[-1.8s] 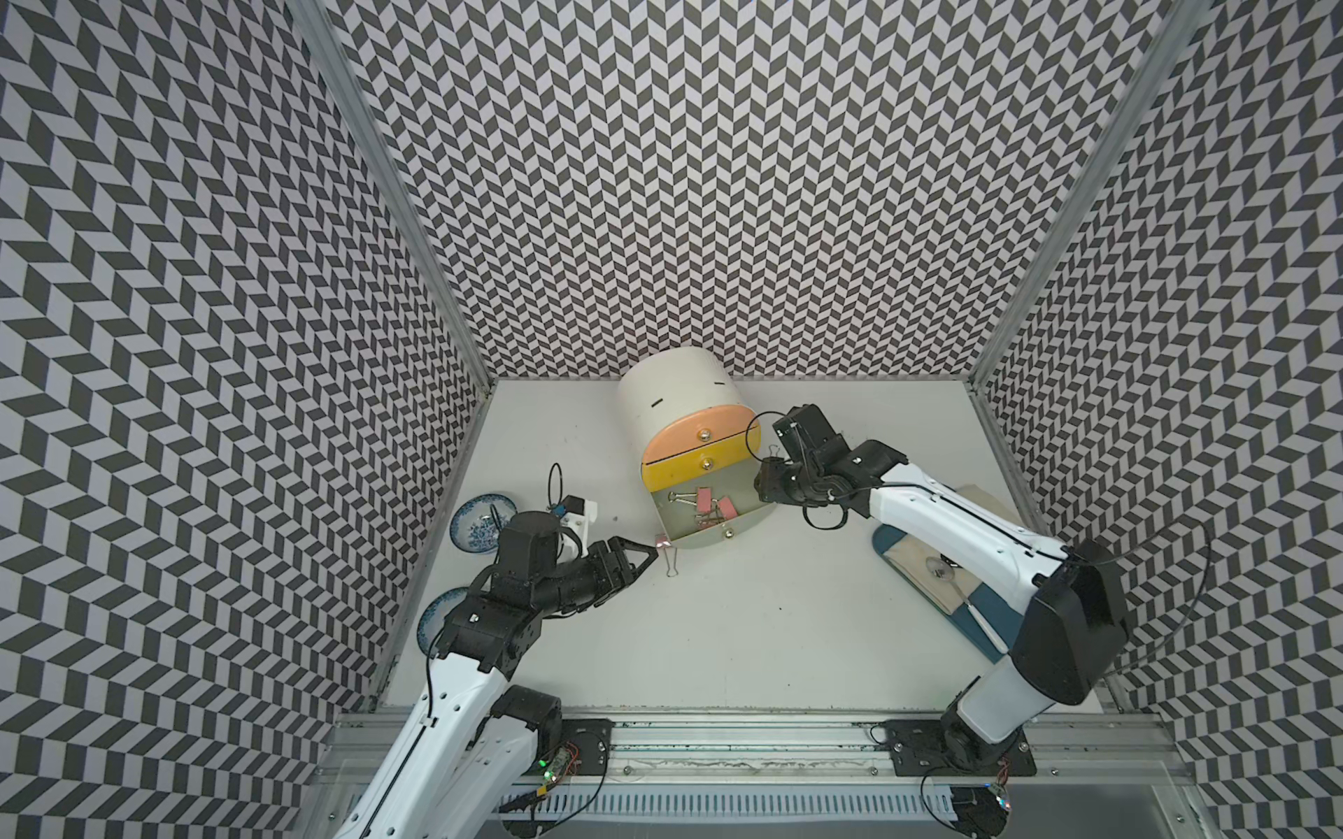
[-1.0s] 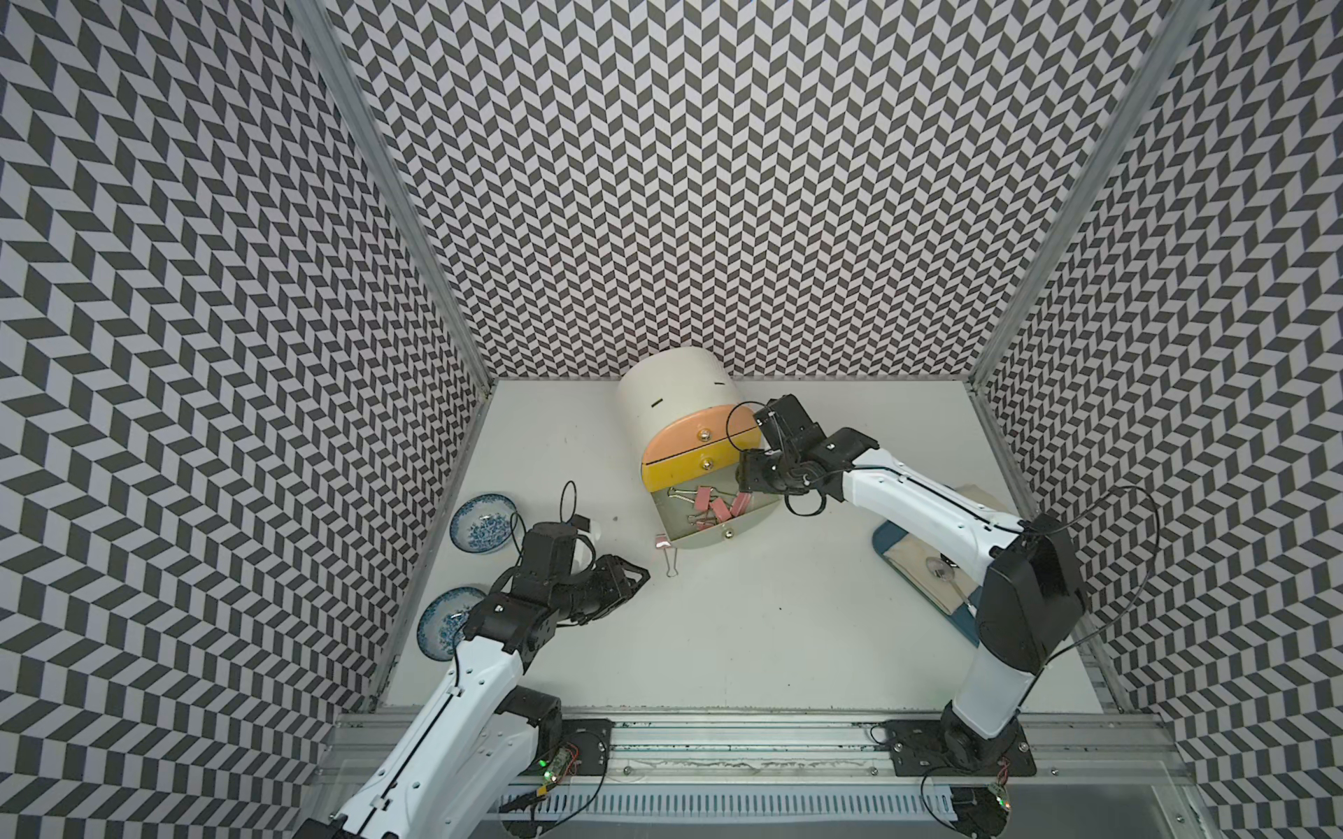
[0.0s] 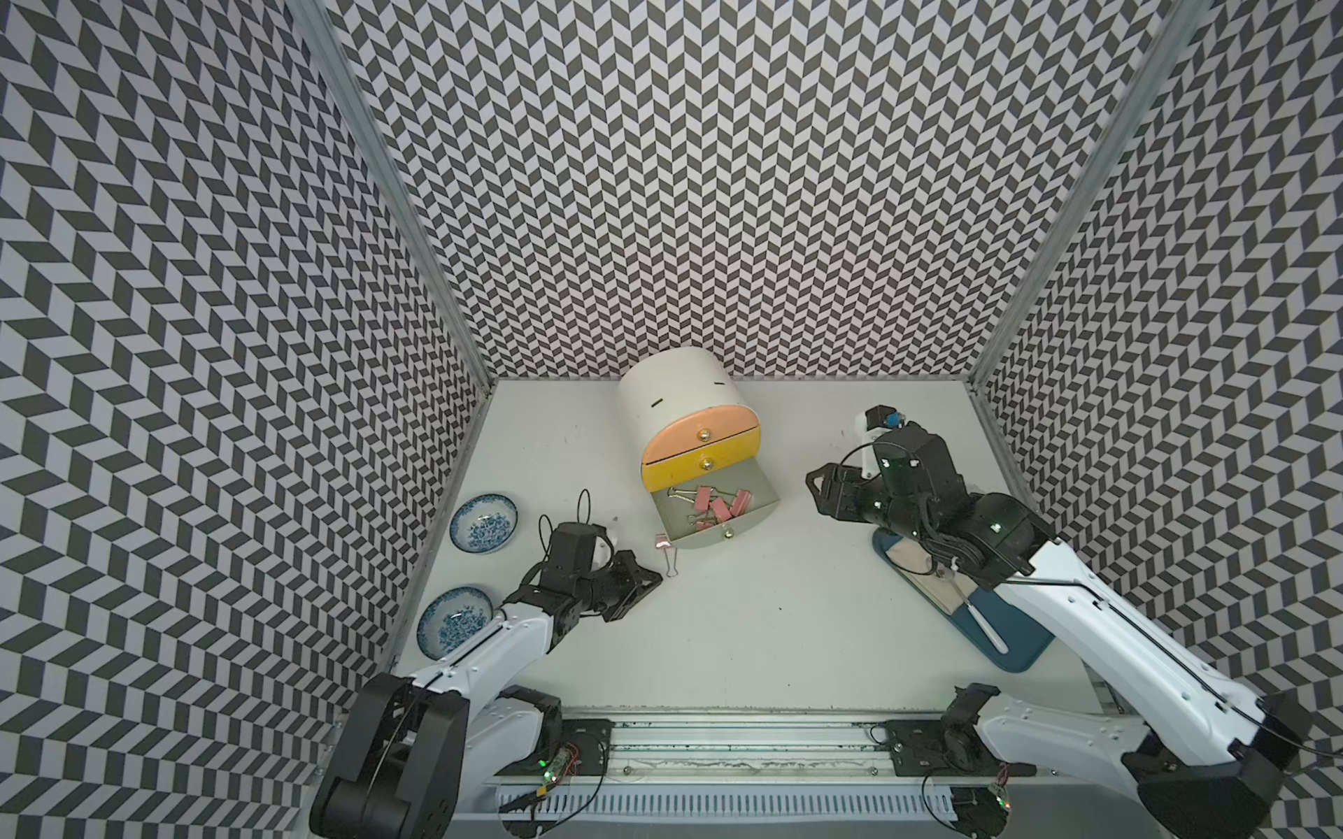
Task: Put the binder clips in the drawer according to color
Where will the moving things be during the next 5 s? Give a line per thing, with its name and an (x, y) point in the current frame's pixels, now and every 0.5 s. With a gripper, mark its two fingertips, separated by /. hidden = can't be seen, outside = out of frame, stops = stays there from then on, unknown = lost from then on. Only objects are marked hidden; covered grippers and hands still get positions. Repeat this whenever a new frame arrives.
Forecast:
pink binder clip: (667, 554) (667, 554) (667, 554) (667, 554) (667, 554) (667, 554) (663, 558) (664, 575) (676, 603) (693, 615) (709, 627)
robot's left gripper: (661, 579)/(661, 579) (671, 573)/(671, 572) (673, 575)/(673, 575) (673, 574)/(673, 573) (674, 576)/(674, 575) (674, 569)/(674, 568) (675, 573)/(675, 572) (664, 606)/(664, 606) (698, 643)/(698, 642) (720, 643)/(720, 643) (683, 556)/(697, 551)
robot's right gripper: (807, 478)/(842, 482) (818, 486)/(853, 491) (823, 486)/(858, 491) (827, 490)/(861, 495) (832, 490)/(865, 495) (833, 491)/(866, 496) (841, 489)/(874, 495) (839, 491)/(872, 497) (834, 507)/(864, 513) (825, 539)/(854, 545) (759, 598)/(792, 598)

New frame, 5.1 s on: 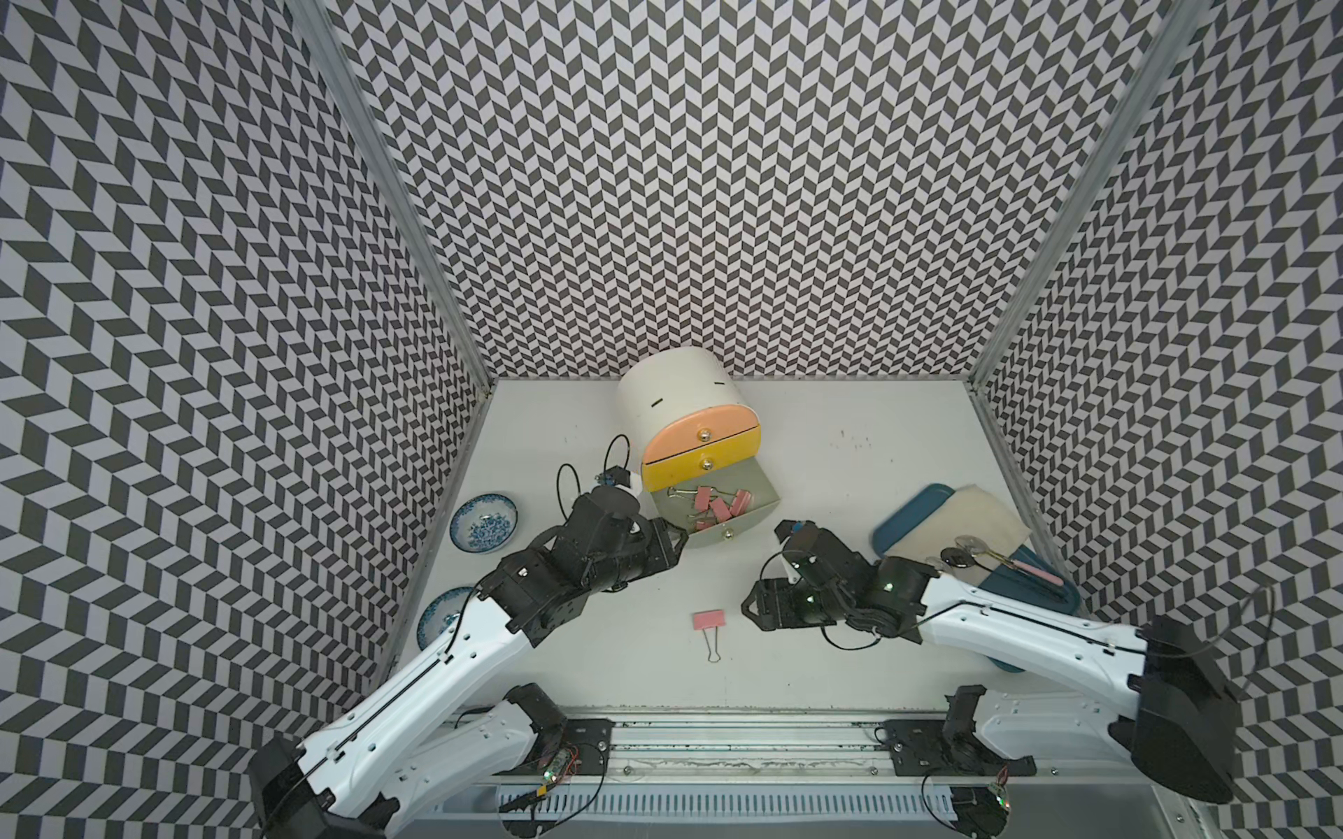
pink binder clip: (709, 627) (709, 627) (709, 627) (713, 628) (731, 607) (768, 552) (782, 499) (762, 480) (728, 495) (713, 505) (713, 505)
robot's left gripper: (667, 540)/(685, 534) (605, 513)/(625, 502) (608, 517)/(627, 507) (607, 518)/(627, 508) (610, 522)/(628, 512) (635, 519)/(651, 509) (665, 536)/(680, 527) (662, 542)/(677, 534) (663, 540)/(678, 531) (666, 537)/(681, 528) (677, 551)/(692, 542)
robot's right gripper: (743, 610)/(778, 608) (678, 619)/(718, 609) (687, 624)/(729, 613) (690, 621)/(723, 611) (704, 609)/(732, 601) (752, 535)/(780, 534) (772, 477)/(798, 481) (745, 459)/(770, 463) (738, 458)/(770, 463) (750, 456)/(780, 461) (774, 489)/(802, 494)

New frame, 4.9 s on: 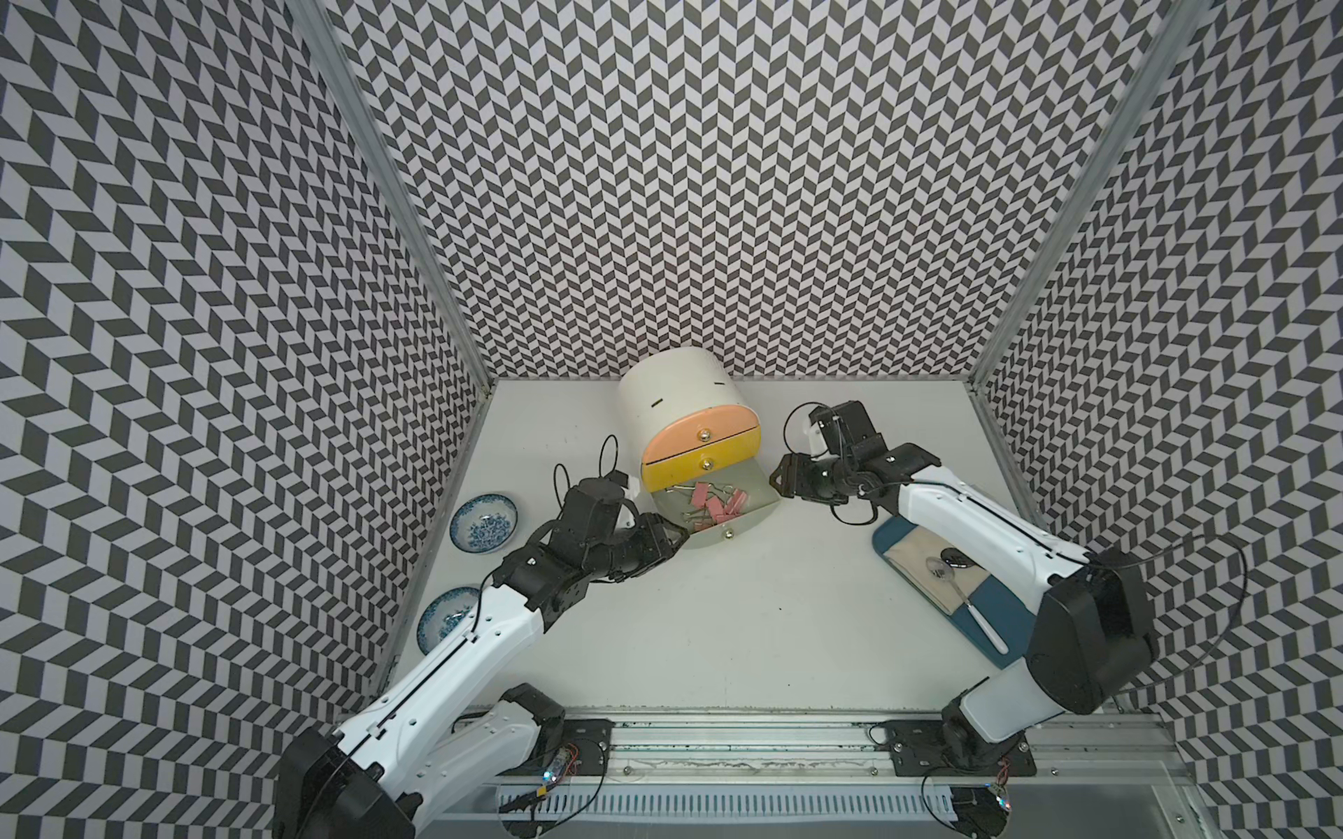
pink binder clip: (713, 505) (713, 505) (713, 505) (713, 505) (713, 505) (713, 505) (713, 500) (708, 489) (703, 480) hidden hidden
pink binder clip: (739, 503) (739, 503) (739, 503) (739, 503) (739, 503) (739, 503) (737, 497) (731, 485) (726, 474) hidden hidden
gray-green drawer: (716, 505) (716, 505) (716, 505) (716, 505) (716, 505) (716, 505) (716, 500) (711, 491) (703, 480) (699, 471) (697, 468)
robot's left gripper: (673, 543)/(688, 534) (682, 573)/(696, 563) (675, 604)/(688, 592) (687, 603)/(688, 602) (687, 566)/(687, 566) (687, 550)/(687, 549) (690, 545)/(690, 544) (691, 529)/(691, 529) (684, 523)/(684, 523) (667, 534)/(668, 534) (645, 504)/(655, 496)
robot's right gripper: (771, 480)/(799, 486) (785, 523)/(811, 529) (791, 555)/(815, 560) (784, 553)/(791, 556) (763, 526)/(765, 527) (755, 520)/(756, 521) (748, 517)/(749, 518) (737, 506)/(738, 507) (725, 490)/(726, 491) (720, 475)/(721, 476) (729, 481)/(734, 487)

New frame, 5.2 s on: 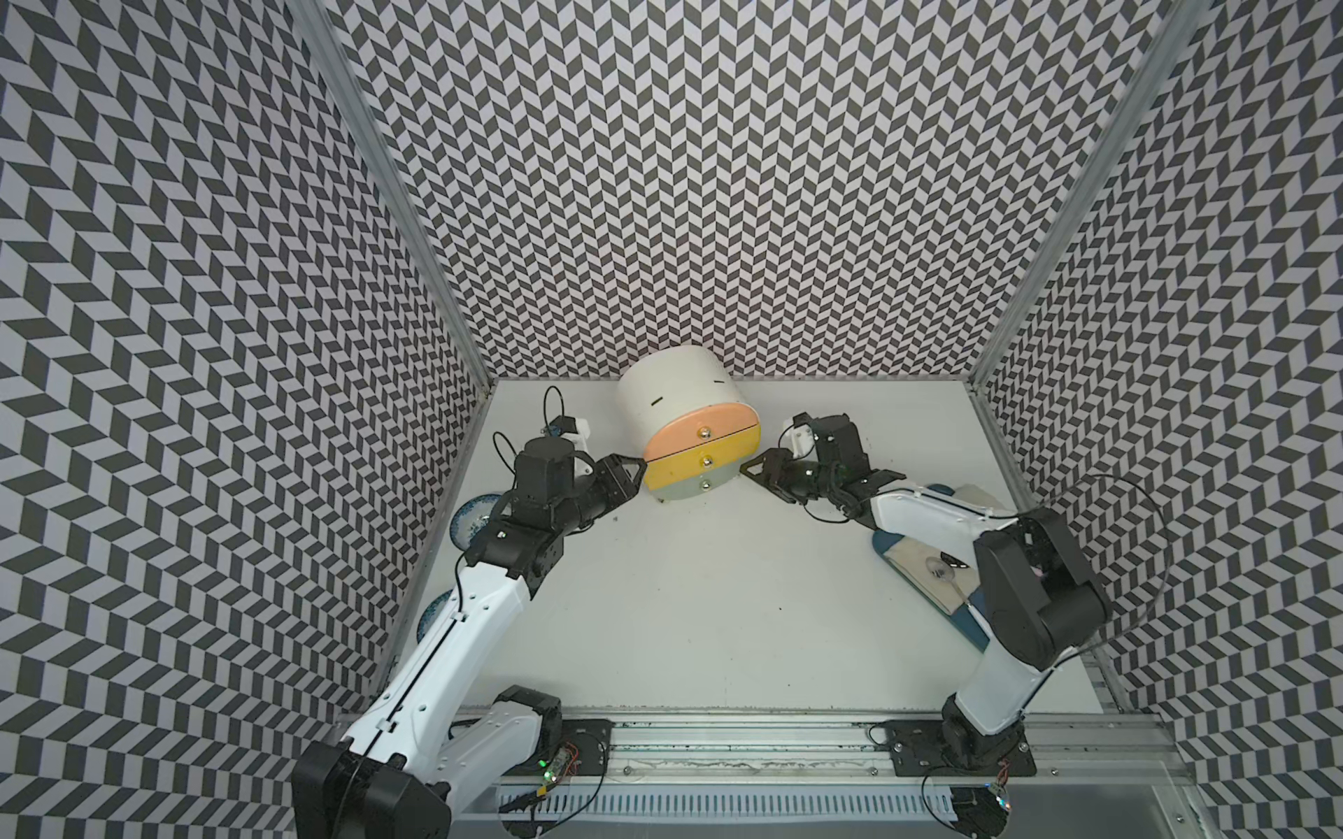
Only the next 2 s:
robot's left gripper: (628, 473)/(644, 463) (544, 420)/(595, 400) (512, 469)/(572, 456) (503, 506)/(557, 490) (523, 495)/(575, 484)
robot's right gripper: (741, 468)/(756, 478) (809, 409)/(843, 410) (876, 424)/(938, 428) (913, 490)/(970, 506) (897, 482)/(952, 491)

